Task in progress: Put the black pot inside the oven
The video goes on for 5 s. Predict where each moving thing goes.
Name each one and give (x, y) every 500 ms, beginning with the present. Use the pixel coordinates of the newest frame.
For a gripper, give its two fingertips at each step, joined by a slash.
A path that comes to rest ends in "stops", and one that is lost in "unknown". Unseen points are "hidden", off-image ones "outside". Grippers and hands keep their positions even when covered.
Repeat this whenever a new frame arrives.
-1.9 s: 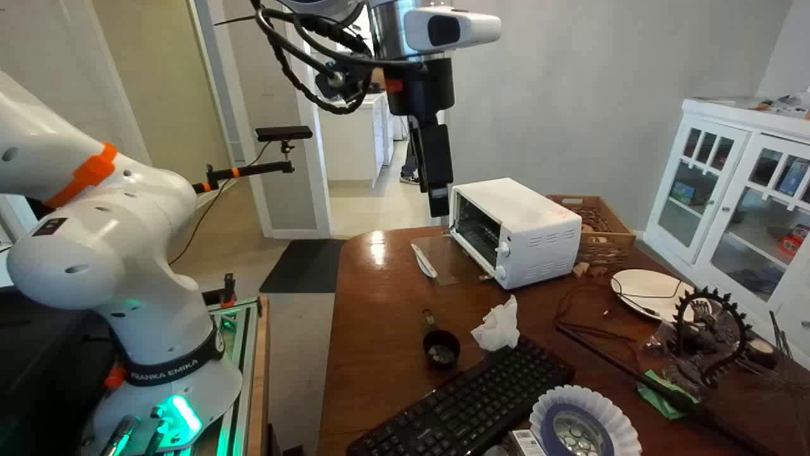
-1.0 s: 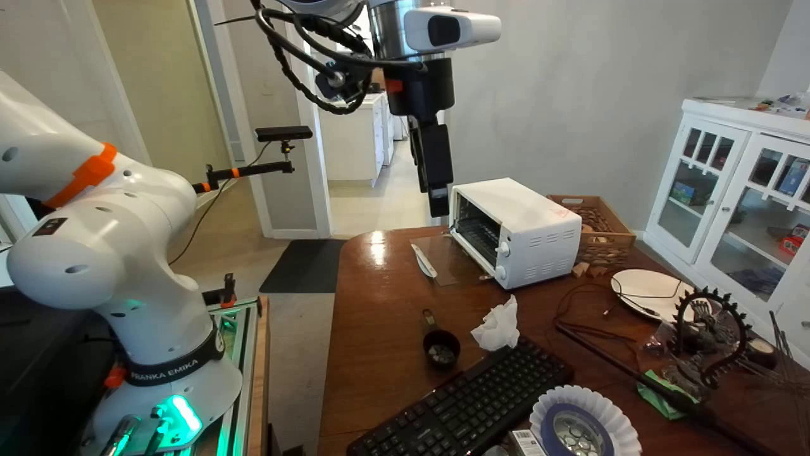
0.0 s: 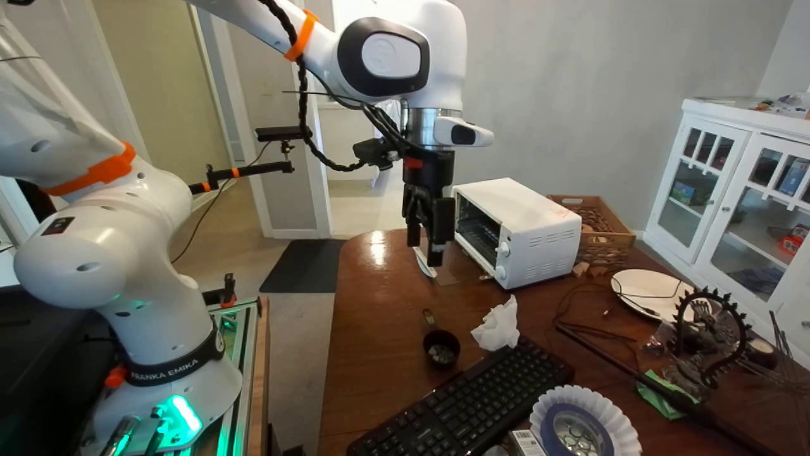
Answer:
gripper: (435, 266)/(414, 248) (436, 265)/(417, 247) (444, 270)/(432, 248) (436, 279)/(422, 264) (435, 286)/(420, 276) (434, 288)/(418, 279) (429, 297)/(412, 290) (432, 300)/(414, 297) (437, 302)/(421, 304) (439, 307)/(423, 310) (439, 308)/(425, 313)

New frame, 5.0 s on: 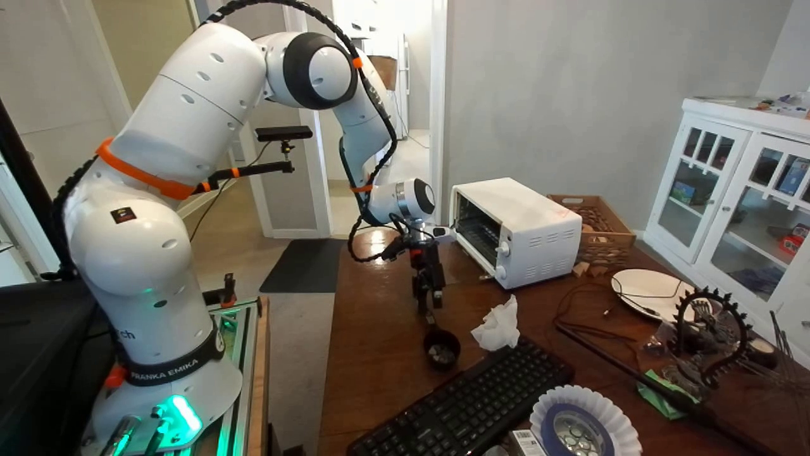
gripper: (439, 308)/(425, 313) (438, 310)/(426, 316) (440, 314)/(428, 321) (438, 314)/(427, 322) (434, 319)/(429, 324) (434, 318)/(433, 320) (428, 312)/(427, 314) (421, 291)/(420, 293) (422, 266)/(421, 269) (427, 281)/(426, 283) (436, 294)/(429, 300)

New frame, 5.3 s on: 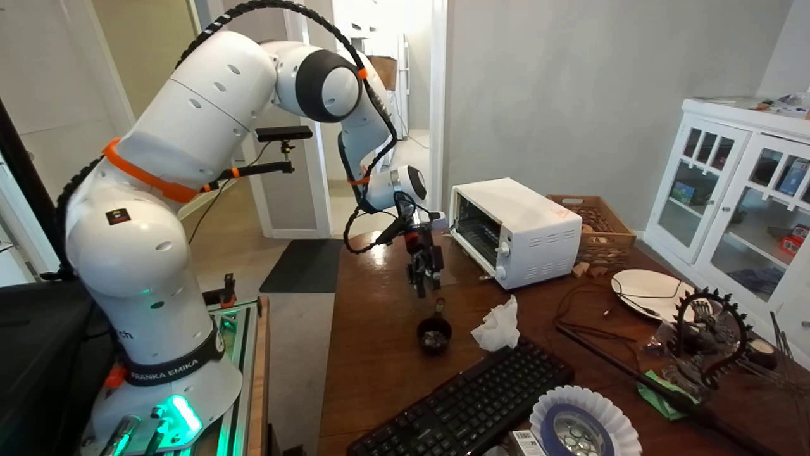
gripper: (438, 289)/(425, 297) (447, 281)/(429, 288) (446, 283)/(428, 289) (439, 284)/(424, 294) (441, 281)/(425, 295) (447, 276)/(430, 294) (449, 281)/(432, 300) (448, 282)/(433, 300) (449, 285)/(437, 303) (455, 289)/(443, 307) (454, 298)/(447, 310)

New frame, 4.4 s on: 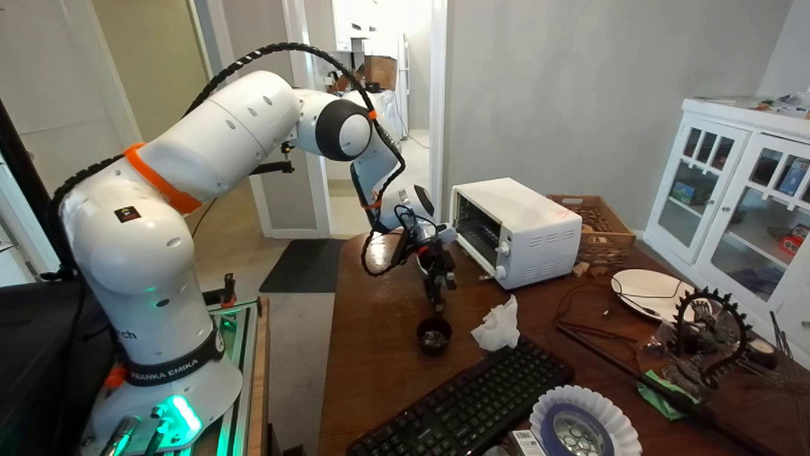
small black pot with handle: (435, 331) (437, 331) (437, 329) (428, 319) (419, 309) (415, 297) (436, 268) (445, 254) (447, 252) (456, 244) (470, 226)
gripper: (454, 289)/(442, 307) (455, 296)/(446, 310) (452, 306)/(450, 309) (451, 306)/(450, 307) (437, 292)/(437, 294) (431, 278)/(430, 280) (443, 252)/(442, 254) (448, 240)/(448, 242) (449, 240)/(448, 242) (451, 235)/(451, 237) (471, 212)/(471, 214)

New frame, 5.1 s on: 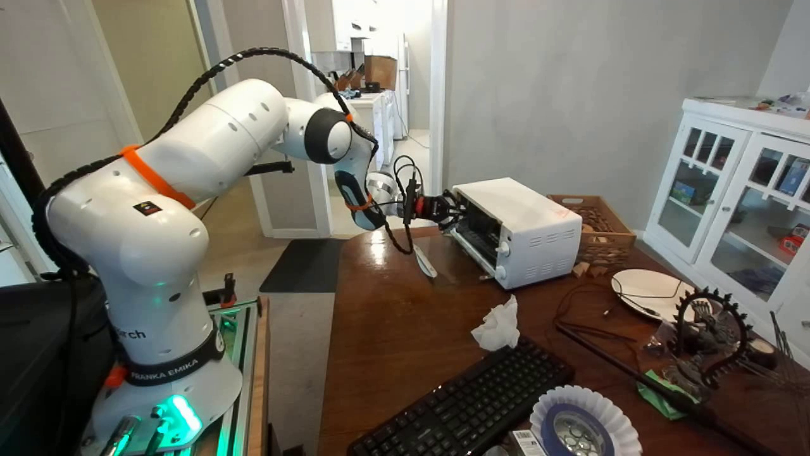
gripper: (472, 211)/(472, 213) (465, 210)/(465, 211) (461, 211)/(461, 213) (455, 216)/(455, 218) (449, 211)/(450, 213) (454, 207)/(454, 209) (458, 211)/(458, 212) (463, 212)/(462, 213) stops

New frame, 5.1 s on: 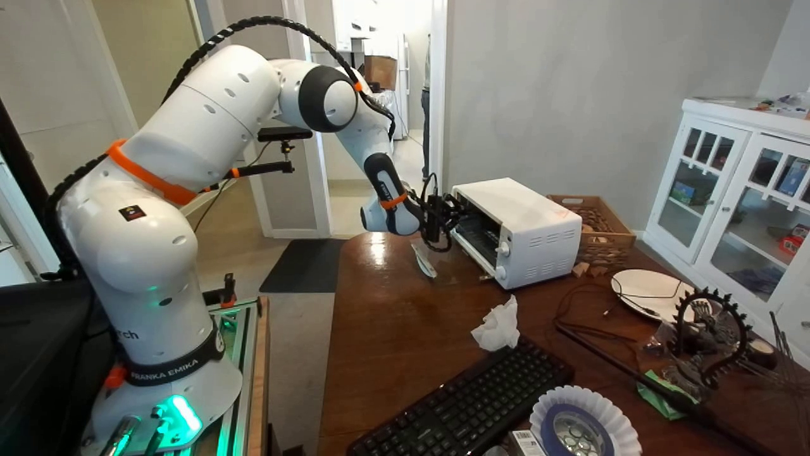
gripper: (468, 209)/(468, 211) (463, 212)/(463, 213) (457, 204)/(457, 206) (461, 209)/(461, 210) (467, 213)/(466, 215) (467, 215)/(467, 216) (470, 217)/(469, 219) (467, 217)/(467, 218) (465, 213)/(462, 227) (467, 214)/(463, 238) (457, 212)/(452, 236)

